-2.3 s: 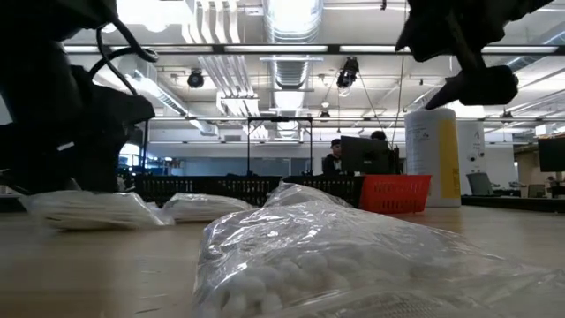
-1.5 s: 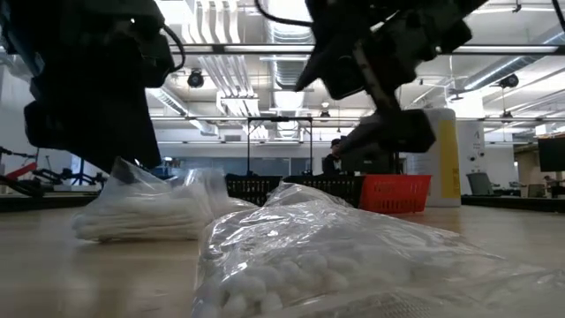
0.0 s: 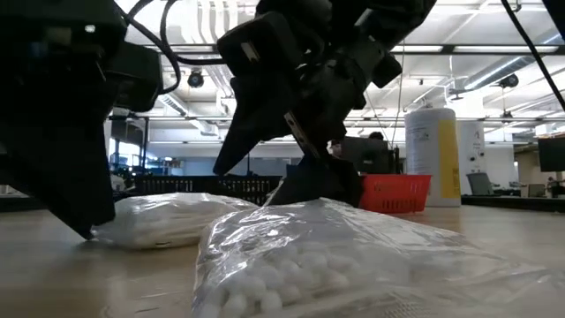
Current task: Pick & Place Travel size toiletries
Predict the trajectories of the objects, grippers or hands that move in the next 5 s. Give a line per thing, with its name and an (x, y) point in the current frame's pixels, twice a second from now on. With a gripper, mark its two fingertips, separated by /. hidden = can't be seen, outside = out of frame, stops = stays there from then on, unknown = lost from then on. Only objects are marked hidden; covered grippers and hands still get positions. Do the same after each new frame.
clear bag of cotton swabs and pads: (172, 221) (180, 221) (187, 221) (226, 194) (297, 119) (318, 174) (318, 174) (318, 174) (318, 178) (325, 174) (328, 173)
robot's left gripper: (95, 231)/(107, 216) (110, 233)/(123, 218) (121, 229)/(135, 211) (136, 174)/(149, 146) (182, 83)/(198, 54) (182, 93)/(199, 66) (180, 111)/(198, 85) (183, 107)/(203, 79) (183, 108)/(202, 80) (180, 112)/(199, 87) (181, 113)/(199, 88)
robot's right gripper: (222, 172)/(263, 220) (238, 185)/(264, 216) (263, 215)/(265, 217) (275, 142)/(275, 142) (315, 81)/(315, 81) (322, 105)/(322, 105) (342, 113)/(344, 120) (331, 156)/(327, 163) (326, 160)/(322, 168) (329, 152)/(329, 152) (313, 107)/(313, 107)

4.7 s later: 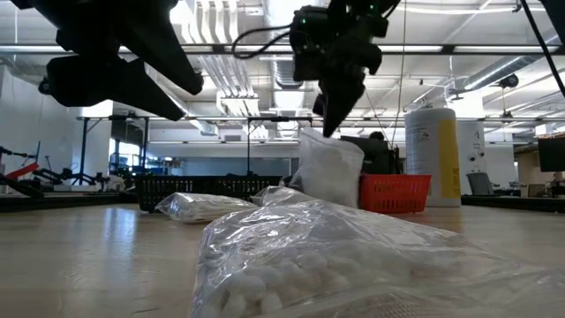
clear bag of cotton swabs and pads: (328, 170) (328, 174) (326, 176) (325, 177) (323, 174) (317, 149) (311, 134) (310, 154) (308, 174) stops
robot's right gripper: (327, 136)/(327, 136) (319, 111)/(319, 112) (330, 138)/(321, 145) (334, 166)/(324, 174) (328, 166)/(327, 167) (345, 131)/(345, 131) (316, 133)/(316, 133) (309, 160)/(309, 160) (317, 169)/(316, 168) (313, 156)/(309, 152) (330, 89)/(331, 102)

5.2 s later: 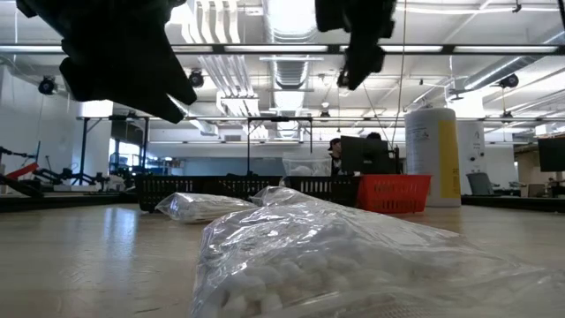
clear bag of cotton swabs and pads: (358, 272) (358, 272) (358, 272) (358, 272) (355, 248) (355, 227) (352, 224) (349, 225) (351, 223) (378, 208) (436, 175)
robot's left gripper: (180, 115)/(194, 97) (190, 121)/(180, 104) (244, 147)/(231, 121) (341, 168)/(340, 134) (302, 250)/(285, 240) (328, 230)/(345, 225) (319, 240)/(336, 234) (320, 241)/(335, 234) (328, 240)/(345, 228) (335, 194)/(355, 171) (307, 116)/(320, 90)
robot's right gripper: (351, 72)/(351, 90) (418, 74)/(430, 108) outside outside outside (534, 134)/outside (457, 178)/(498, 229) (401, 178)/(439, 225) (383, 196)/(402, 219) (392, 199)/(393, 200) (427, 142)/(427, 142)

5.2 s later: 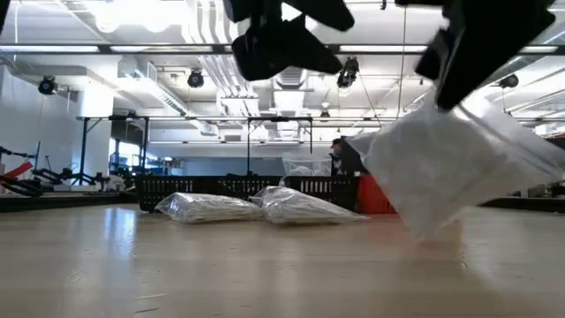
clear bag of cotton swabs and pads: (459, 162) (416, 118) (388, 110) (384, 105) (380, 100) (382, 89) (395, 67) (404, 56) (402, 55) (384, 66) (361, 95)
robot's left gripper: (332, 69)/(343, 30) (345, 59)/(354, 21) (347, 71)/(356, 34) (350, 78)/(355, 61) (340, 90)/(341, 90) (342, 84)/(342, 83) (363, 52)/(364, 51) (368, 41)/(369, 40) (366, 43)/(369, 39) (314, 51)/(338, 15) (243, 48)/(252, 25)
robot's right gripper: (441, 111)/(441, 111) (415, 55)/(415, 55) (383, 45)/(383, 45) (369, 24)/(369, 24) (382, 28)/(373, 34) (391, 0)/(371, 21) (408, 3)/(395, 31) (417, 17)/(408, 37) (410, 27)/(410, 27) (397, 41)/(397, 41) (368, 70)/(368, 70)

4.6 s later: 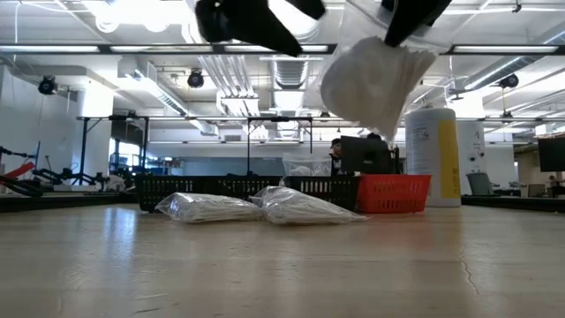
clear bag of cotton swabs and pads: (380, 69) (360, 93) (351, 95) (335, 129) (318, 157) (312, 174) stops
robot's left gripper: (297, 49)/(319, 12) (228, 52)/(234, 32) (201, 79)/(206, 60) (180, 84)/(191, 65) (179, 86)/(195, 66) (179, 86)/(196, 65) (179, 86)/(196, 65) (179, 86)/(196, 65) (178, 88)/(195, 67) (172, 104)/(187, 79) (171, 102)/(180, 69)
robot's right gripper: (390, 45)/(390, 45) (363, 71)/(363, 71) (358, 72)/(358, 72) (339, 119)/(339, 119) (326, 148)/(326, 148) (314, 164)/(314, 164) (312, 163)/(311, 164) (306, 150)/(305, 152) (299, 117)/(300, 123) (317, 125)/(322, 133) (364, 141)/(379, 156)

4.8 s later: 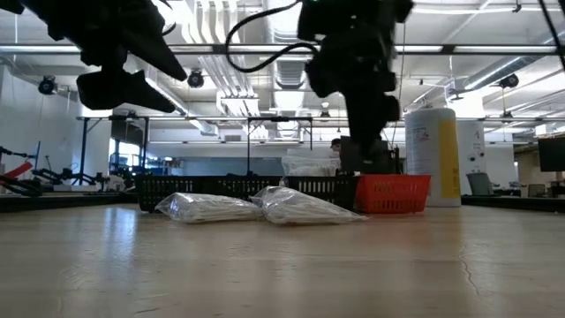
clear bag of cotton swabs and pads: (305, 206) (305, 206) (305, 206) (305, 206) (310, 207) (310, 207) (307, 204) (304, 201) (302, 198) (310, 176) (323, 130)
robot's left gripper: (172, 105)/(184, 75) (192, 102)/(201, 70) (256, 147)/(267, 135) (266, 176)/(267, 176) (277, 216)/(278, 216) (273, 221)/(273, 221) (266, 225)/(267, 225) (266, 226)/(266, 225) (267, 223)/(268, 222) (284, 87)/(285, 86) (271, 8)/(271, 6)
robot's right gripper: (356, 143)/(363, 152) (376, 167)/(398, 185) (370, 174)/(386, 190) (360, 183)/(372, 196) (374, 196)/(390, 212) (352, 196)/(371, 218) (324, 180)/(338, 199) (314, 188)/(330, 209) (308, 177)/(313, 185) (325, 155)/(325, 156) (341, 103)/(341, 103)

